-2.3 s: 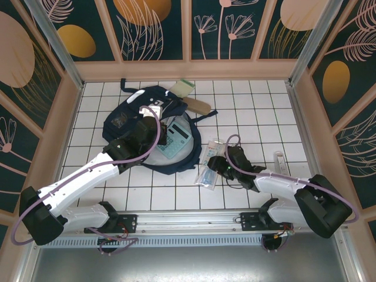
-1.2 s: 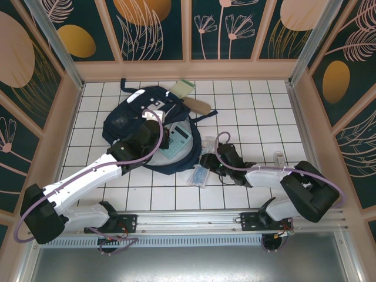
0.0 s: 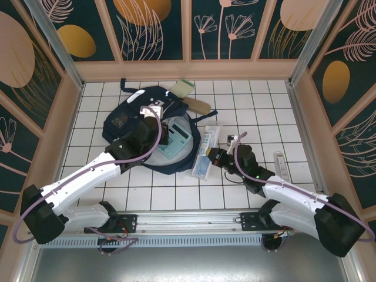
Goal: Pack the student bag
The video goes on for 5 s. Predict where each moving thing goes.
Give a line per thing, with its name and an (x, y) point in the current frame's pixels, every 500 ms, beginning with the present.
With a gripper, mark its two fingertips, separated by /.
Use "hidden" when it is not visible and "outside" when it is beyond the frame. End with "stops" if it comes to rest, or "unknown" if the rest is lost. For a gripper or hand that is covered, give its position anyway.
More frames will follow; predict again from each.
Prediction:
clear plastic stationery pack: (206, 152) (177, 138) (163, 129) (160, 127) (159, 130) (159, 132) (159, 133) (155, 137) stops
left gripper: (160, 116)/(164, 118) (162, 110)/(165, 112) (162, 108)/(166, 110) (161, 107)/(165, 110) (160, 108)/(164, 111) (159, 110)/(162, 112) (156, 112)/(160, 114) (149, 116)/(152, 118) stops
right gripper: (207, 150)/(206, 154) (180, 136)/(179, 140) (166, 128)/(165, 132) (164, 123)/(162, 127) (164, 125)/(162, 130) (165, 124)/(163, 132) (169, 122)/(167, 133) (197, 112)/(193, 124) (197, 100)/(194, 112) (193, 102)/(192, 113) (188, 105)/(189, 116)

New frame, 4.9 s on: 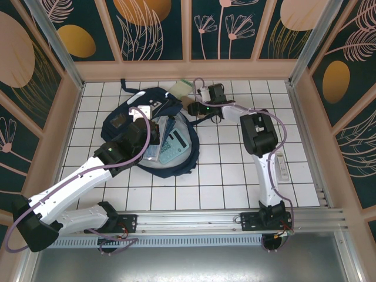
teal calculator: (173, 146) (173, 146) (173, 146) (172, 146) (171, 145) (168, 143) (166, 141) (164, 139) stops
clear plastic stationery pack: (155, 137) (155, 137) (155, 137) (155, 137) (155, 137) (154, 136) (153, 134) (153, 132) (153, 130) stops
brown glasses case: (194, 106) (194, 108) (197, 113) (191, 129) (176, 150) (171, 153) (165, 156) (163, 157) (164, 156) (163, 154) (159, 152)
left gripper: (150, 117)/(154, 119) (150, 117)/(154, 119) (152, 116)/(155, 119) (154, 115)/(158, 117) (156, 114)/(159, 116) stops
right gripper: (189, 103)/(189, 115) (188, 110)/(191, 120) (192, 115)/(194, 125) (186, 134)/(190, 144) (174, 156)/(179, 164) (168, 159)/(174, 167) (163, 162)/(168, 170) (162, 163)/(168, 171) (165, 163)/(171, 170) (167, 161)/(174, 168) (172, 149)/(177, 159)

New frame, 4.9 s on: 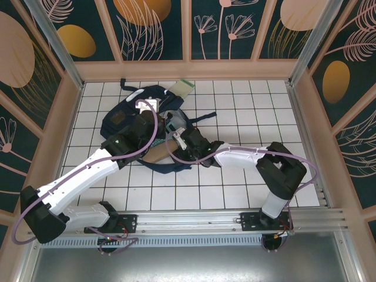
navy backpack: (150, 129) (150, 128) (148, 132) (147, 137) stops
teal calculator: (163, 137) (163, 138) (161, 143) (158, 148) stops
clear plastic stationery pack: (153, 127) (152, 126) (149, 130) (147, 134) stops
brown glasses case: (159, 152) (159, 152) (155, 156) (150, 161) stops
green notepad: (180, 90) (180, 90) (180, 91) (179, 91) (179, 91) (178, 90) (181, 95) (186, 102) stops
left gripper: (157, 110)/(160, 113) (150, 112)/(153, 115) (145, 116)/(148, 118) (140, 120)/(144, 122) (139, 121)/(143, 123) (139, 122)/(143, 124) (139, 123)/(143, 125) (139, 123)/(143, 126) stops
right gripper: (170, 152)/(175, 161) (179, 139)/(184, 151) (179, 121)/(182, 130) (179, 102)/(180, 109) (177, 95)/(178, 101) (176, 96)/(178, 102) (183, 100)/(184, 106) (193, 108)/(195, 112) (206, 120)/(207, 125) (189, 109)/(191, 118) (178, 104)/(183, 114)

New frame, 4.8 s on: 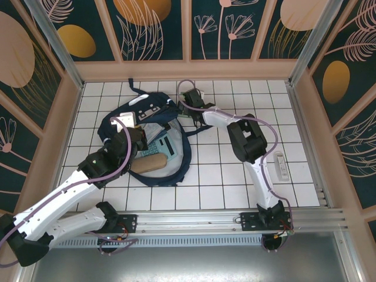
navy backpack: (146, 139) (146, 139) (146, 139) (147, 138) (148, 137) (150, 136) (154, 133) (154, 133) (154, 132) stops
teal calculator: (157, 150) (157, 150) (157, 150) (158, 149) (161, 148) (163, 146) (169, 141) (168, 141) (168, 140) (168, 141) hidden
brown glasses case: (148, 163) (148, 163) (148, 163) (149, 162) (152, 161) (154, 160) (164, 155) (164, 155) (164, 156) (164, 156) (168, 155)
green notepad: (187, 105) (187, 105) (197, 111) (205, 117) (205, 117) (206, 118) (194, 129) (174, 136) (165, 133) (166, 136) hidden
left gripper: (137, 125)/(140, 127) (137, 125)/(140, 127) (137, 125)/(141, 128) (139, 124)/(143, 126) (144, 120)/(148, 122) (149, 116)/(153, 118) (158, 107)/(161, 110) (157, 106)/(160, 108) (155, 105)/(158, 108) (157, 107)/(160, 109) (166, 108)/(170, 111)
right gripper: (179, 103)/(180, 113) (178, 106)/(188, 116) (187, 115)/(199, 122) (195, 122)/(206, 127) (196, 124)/(204, 128) (197, 125)/(203, 129) (186, 140)/(192, 146) (162, 145)/(168, 151) (157, 141)/(163, 146) (174, 144)/(180, 155) (182, 144)/(188, 156)

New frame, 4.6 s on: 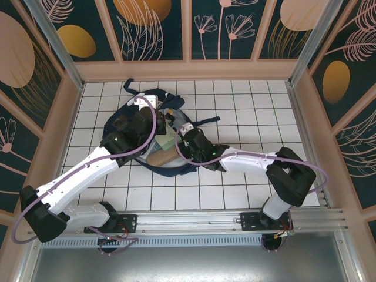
navy backpack: (154, 132) (156, 130) (159, 128) (161, 126) (162, 126) (162, 126) (162, 126) (166, 126) (187, 130) (197, 131) (200, 131)
brown glasses case: (164, 156) (169, 155) (173, 153) (175, 153) (176, 153) (176, 153) (176, 153) (180, 154) (201, 159) hidden hidden
left gripper: (157, 107)/(160, 109) (169, 108)/(172, 112) (180, 110)/(183, 115) (175, 121)/(179, 127) (149, 144)/(155, 152) (145, 156)/(151, 163) (146, 161)/(151, 167) (147, 156)/(153, 162) (150, 140)/(155, 147) (154, 137)/(159, 144) (161, 141)/(165, 148)
right gripper: (177, 145)/(184, 156) (184, 144)/(189, 156) (190, 143)/(194, 156) (188, 149)/(192, 162) (176, 158)/(180, 171) (176, 148)/(179, 160) (181, 143)/(184, 154) (194, 138)/(196, 143) (220, 140)/(223, 145) (216, 149)/(218, 154) (192, 162)/(193, 169)

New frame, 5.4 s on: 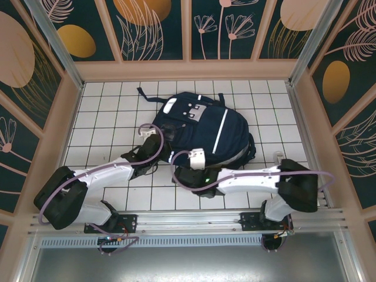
navy backpack: (202, 131) (202, 131) (201, 131) (200, 132) (194, 131) (187, 131) (181, 130) stops
left gripper: (166, 145)/(170, 151) (163, 149)/(166, 154) (160, 153)/(163, 156) (157, 156)/(160, 159) (154, 153)/(156, 156) (150, 150)/(152, 153) (146, 147)/(148, 150) (157, 154)/(161, 159) (168, 161)/(173, 169) (191, 161)/(196, 169) (194, 164)/(197, 169)
right gripper: (173, 172)/(173, 182) (170, 173)/(171, 181) (168, 173)/(169, 180) (166, 174)/(167, 179) (174, 176)/(175, 180) (183, 177)/(184, 182) (192, 179)/(193, 184) (194, 177)/(196, 182) (197, 175)/(199, 180) (201, 176)/(202, 181) (201, 176)/(203, 181)

